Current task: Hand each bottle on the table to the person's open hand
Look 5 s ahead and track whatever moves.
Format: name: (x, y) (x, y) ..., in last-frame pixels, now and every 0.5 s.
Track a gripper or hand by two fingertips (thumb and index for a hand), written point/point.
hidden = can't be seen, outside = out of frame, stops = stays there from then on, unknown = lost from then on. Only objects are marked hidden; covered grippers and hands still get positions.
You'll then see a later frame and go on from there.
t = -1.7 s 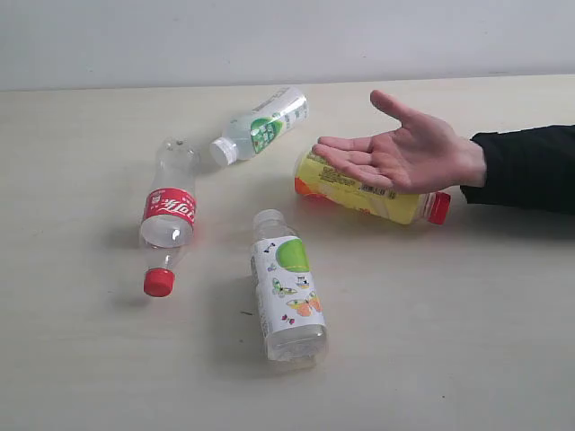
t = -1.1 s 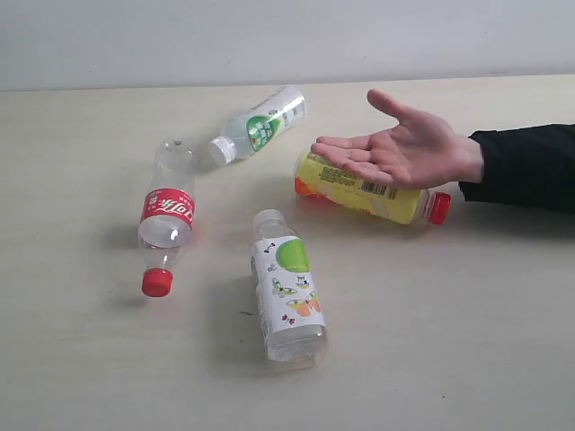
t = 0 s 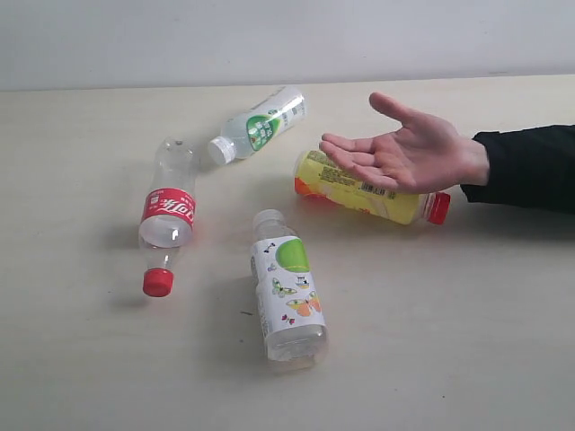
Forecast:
clear bottle with butterfly label: (287, 288) (287, 288) (287, 288) (287, 288) (287, 288) (287, 288) (289, 289) (292, 294) (293, 298) (293, 300) (287, 281)
person's hand: (373, 97)/(323, 136) (372, 97)/(324, 138) (372, 97)/(324, 138) (372, 97)/(324, 138) (372, 98)/(324, 139) (372, 99)/(324, 140) (372, 101)/(325, 142) (372, 103)/(325, 145) (372, 105)/(325, 147) stops
robot's right gripper: outside (431, 153)/(431, 153) (342, 292)/(342, 292) (279, 260)/(283, 258) (248, 273)/(314, 244) (249, 317)/(325, 277) (254, 306)/(330, 268) (255, 329)/(326, 285) (255, 330)/(322, 282) (268, 323)/(314, 290) (253, 296)/(308, 269)

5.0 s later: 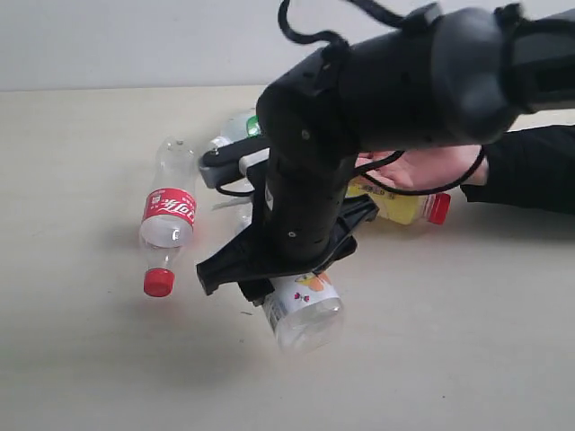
clear bottle with butterfly label: (287, 281) (358, 233) (428, 185) (479, 148) (445, 156) (425, 160) (421, 161) (418, 163) (416, 161) stops
person's hand: (370, 108)/(325, 150) (370, 110)/(325, 152) (369, 113)/(325, 154) (370, 115)/(326, 156) (378, 118)/(329, 153) (381, 121)/(331, 154) (381, 122)/(333, 153) (381, 122)/(333, 148) (381, 121)/(334, 145) stops
robot's right gripper: (253, 296)/(308, 269) (255, 260)/(323, 231) (361, 206)/(435, 176) (436, 171)/(507, 160) (404, 178)/(461, 166) (389, 175)/(441, 162) (387, 179)/(438, 165) (381, 182)/(444, 166) (381, 182)/(444, 166) (402, 116)/(458, 104) (550, 93)/(550, 93)

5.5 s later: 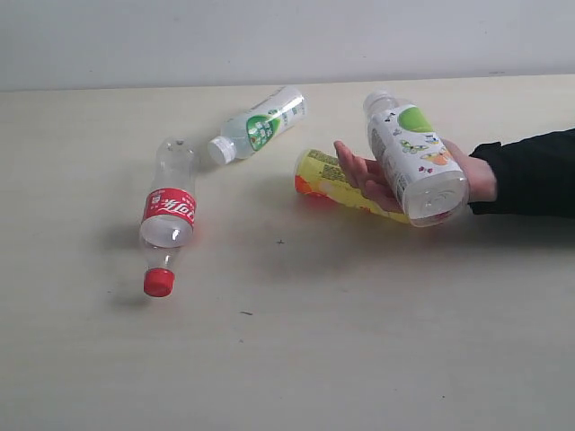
clear bottle with butterfly label: (416, 159) (417, 159) (442, 152) hidden hidden hidden hidden hidden hidden hidden hidden
person's hand: (385, 120)/(337, 143) (385, 120)/(338, 143) (411, 90)/(362, 123) outside outside outside outside outside (385, 68)/(328, 118) (380, 74)/(325, 123) (376, 75)/(323, 118)
robot's right gripper: outside outside outside outside outside outside outside outside (548, 211)/(548, 211) (460, 253)/(460, 253) (447, 257)/(448, 257)

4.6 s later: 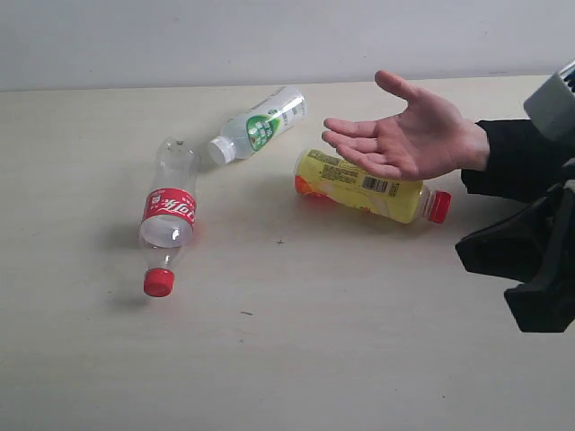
person's hand: (378, 75)/(325, 122) (376, 75)/(323, 117) (372, 80)/(323, 114) (370, 83)/(323, 110) (373, 78)/(323, 107) (374, 76)/(323, 103) (374, 76)/(323, 102) (374, 76)/(324, 100) (374, 77)/(324, 99) (375, 74)/(325, 94) (377, 72)/(325, 92)
robot's right gripper: (460, 257)/(461, 257) (437, 255)/(437, 255) (402, 287)/(402, 286) (425, 231)/(425, 231) (394, 247)/(394, 247) (341, 241)/(342, 235) (332, 261)/(346, 204) (345, 242)/(362, 178) (341, 229)/(355, 166) (344, 225)/(361, 163) (342, 233)/(356, 172)

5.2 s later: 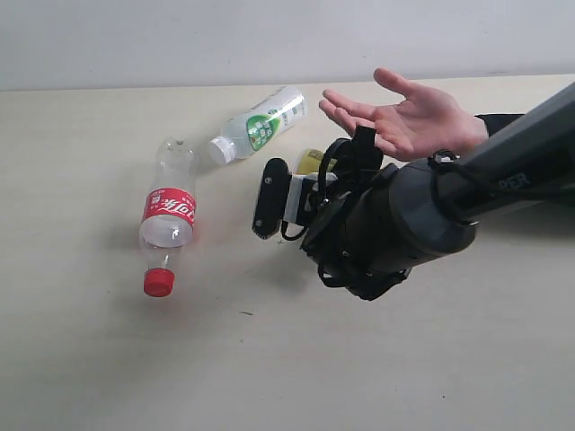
yellow bottle with red cap: (368, 188) (368, 188) (368, 188) (368, 188) (368, 189) (362, 204) (350, 238) (338, 271) (444, 181) (438, 111) (424, 162)
person's hand: (377, 72)/(324, 92) (378, 73)/(325, 90) (378, 74)/(325, 90) (378, 75)/(325, 91) (377, 76)/(326, 91) (376, 79)/(325, 95) (373, 87)/(323, 107) (369, 95)/(321, 119) (370, 97)/(321, 119) (373, 99)/(323, 123) (371, 110)/(327, 127)
robot's right gripper: (334, 220)/(350, 161) (346, 215)/(363, 158) (347, 218)/(364, 161) (352, 216)/(368, 161) (352, 213)/(365, 168) (337, 222)/(349, 177) (326, 212)/(347, 162) (302, 282)/(338, 227) (401, 181)/(463, 143) (391, 101)/(455, 88) (387, 147)/(442, 137)

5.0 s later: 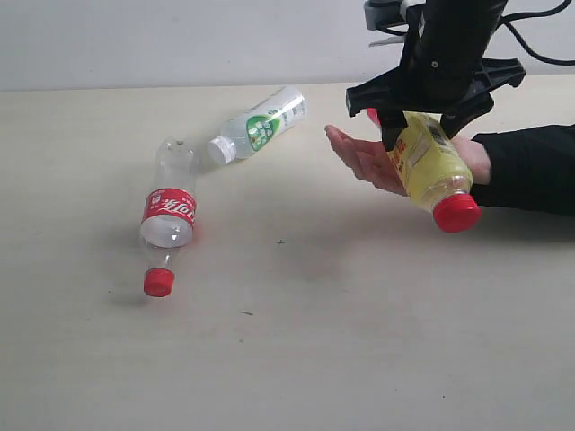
yellow bottle with red cap: (424, 162) (420, 162) (415, 162) (412, 159) (414, 155) hidden hidden hidden hidden hidden hidden
person's hand: (371, 110)/(327, 127) (369, 114)/(334, 121) (367, 116)/(338, 117) (367, 111)/(336, 121) (384, 108)/(348, 116) outside outside outside (463, 0)/(438, 0) (448, 7)/(427, 8) (423, 17)/(407, 21)
robot's right gripper: (387, 147)/(442, 137) (383, 151)/(436, 141) (380, 151)/(441, 138) (385, 132)/(453, 118) (421, 75)/(483, 63) outside outside outside outside outside outside

